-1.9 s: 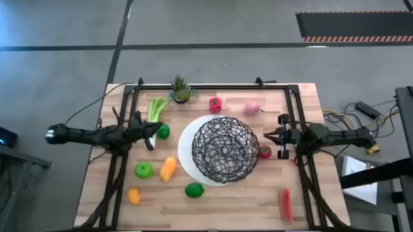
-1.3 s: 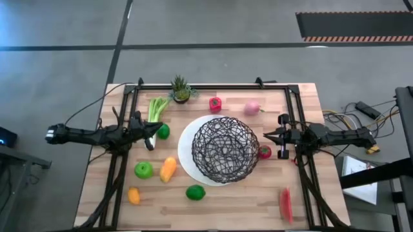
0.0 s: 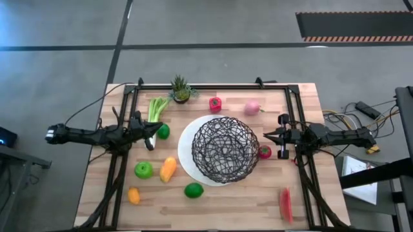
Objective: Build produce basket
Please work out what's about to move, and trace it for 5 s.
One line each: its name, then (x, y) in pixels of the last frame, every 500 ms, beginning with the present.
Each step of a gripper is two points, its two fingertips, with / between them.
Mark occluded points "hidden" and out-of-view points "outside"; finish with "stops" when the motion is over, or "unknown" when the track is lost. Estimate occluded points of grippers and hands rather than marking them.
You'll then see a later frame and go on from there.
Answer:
celery bunch: (154, 122) (154, 122) (154, 122) (154, 122) (154, 122) (154, 122) (150, 121) (146, 119) (144, 104) (167, 100) (212, 122)
robot's left gripper: (164, 125)/(164, 125) (163, 121)/(163, 121) (159, 102)/(160, 103) (150, 97)/(159, 101) (147, 106)/(155, 109) (148, 112)/(160, 117) (151, 117)/(159, 120) (145, 112)/(148, 113) (146, 97)/(148, 97) (173, 93)/(174, 95) (224, 125)/(225, 127)

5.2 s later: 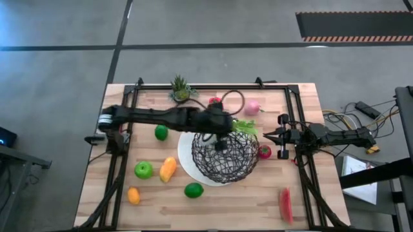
celery bunch: (230, 131) (229, 138) (224, 137) stops
black wire basket: (225, 150) (223, 149) (216, 147) stops
white round plate: (214, 150) (212, 150) (206, 148) stops
robot's left gripper: (234, 126)/(234, 129) (233, 132)/(233, 134) (229, 132)/(230, 135) (230, 128)/(231, 139) (225, 120)/(226, 131) (198, 116)/(203, 126) (172, 125)/(179, 131) (150, 143)/(158, 150) (136, 165)/(144, 173) (139, 159)/(144, 165) (139, 163)/(143, 169)

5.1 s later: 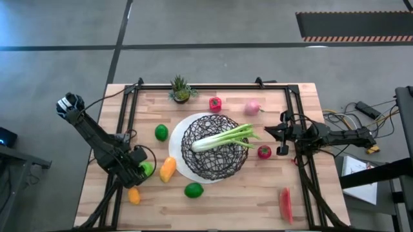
green apple: (144, 169) (144, 169) (151, 162) (188, 155) (216, 157) (224, 159) (227, 157) stops
robot's left gripper: (139, 163)/(143, 169) (142, 167)/(143, 168) (147, 163)/(147, 163) (187, 147)/(187, 147) (220, 156)/(220, 156) (224, 154)/(224, 154) (226, 150)/(226, 152) (230, 146)/(228, 154) (217, 141)/(217, 150) (197, 141)/(198, 149) (197, 143)/(198, 152)
robot's right gripper: (263, 129)/(263, 129) (263, 129)/(263, 129) (263, 129)/(263, 129) (263, 128)/(263, 128) (264, 127)/(264, 127) (264, 125)/(264, 125) (262, 127)/(262, 127) (262, 128)/(262, 128) (261, 128)/(261, 128) (259, 141)/(259, 141) (276, 186)/(277, 186)

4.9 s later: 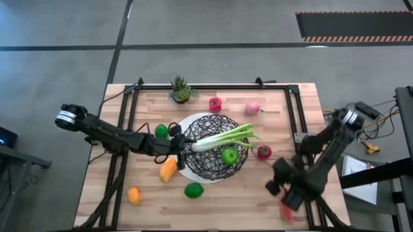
watermelon slice: (286, 205) (286, 205) (285, 206) (281, 205) (271, 199) (236, 174) (212, 164) (210, 164) stops
robot's left gripper: (197, 143)/(198, 151) (198, 145)/(200, 153) (198, 147)/(199, 155) (198, 148)/(199, 157) (198, 148)/(198, 157) (193, 150)/(194, 160) (182, 151)/(183, 160) stops
robot's right gripper: (273, 175)/(274, 175) (284, 214)/(292, 210) (285, 213)/(293, 209) (285, 213)/(289, 211) (275, 207)/(277, 205) (237, 175)/(238, 172) (209, 161)/(210, 158) (210, 164)/(211, 162) (209, 165)/(210, 160) (209, 163)/(210, 154) (239, 167)/(242, 159)

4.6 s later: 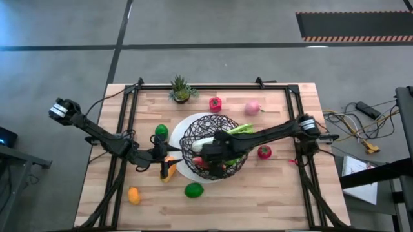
red tomato: (264, 152) (264, 152) (264, 152) (264, 152) (265, 152) (265, 152) (268, 151) (253, 156) (225, 159) hidden hidden
robot's right gripper: (210, 159)/(212, 150) (249, 172)/(251, 164) (269, 173)/(272, 168) (265, 164)/(274, 153) (260, 155)/(269, 144) (258, 155)/(267, 144) (261, 155)/(268, 146) (253, 166)/(258, 158) (219, 168)/(221, 156) (209, 159)/(209, 148) (209, 158)/(209, 146)

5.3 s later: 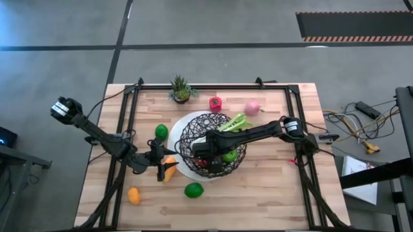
dark green lime: (161, 133) (161, 133) (161, 133) (161, 133) (161, 133) (161, 133) (161, 133) (161, 133) (160, 130) (169, 131) (187, 137)
robot's left gripper: (178, 154)/(179, 162) (178, 154)/(179, 162) (177, 152)/(178, 160) (167, 139)/(169, 147) (157, 129)/(162, 137) (145, 130)/(157, 138) (153, 126)/(166, 132) (156, 129)/(168, 134) (157, 128)/(166, 135) (166, 124)/(171, 135) (198, 134)/(200, 146)
robot's right gripper: (209, 159)/(209, 146) (207, 159)/(206, 144) (210, 154)/(212, 138) (225, 167)/(231, 151) (227, 170)/(233, 155) (228, 169)/(234, 153) (229, 171)/(235, 155) (230, 172)/(236, 156) (232, 173)/(238, 158) (245, 181)/(251, 166) (244, 176)/(251, 162)

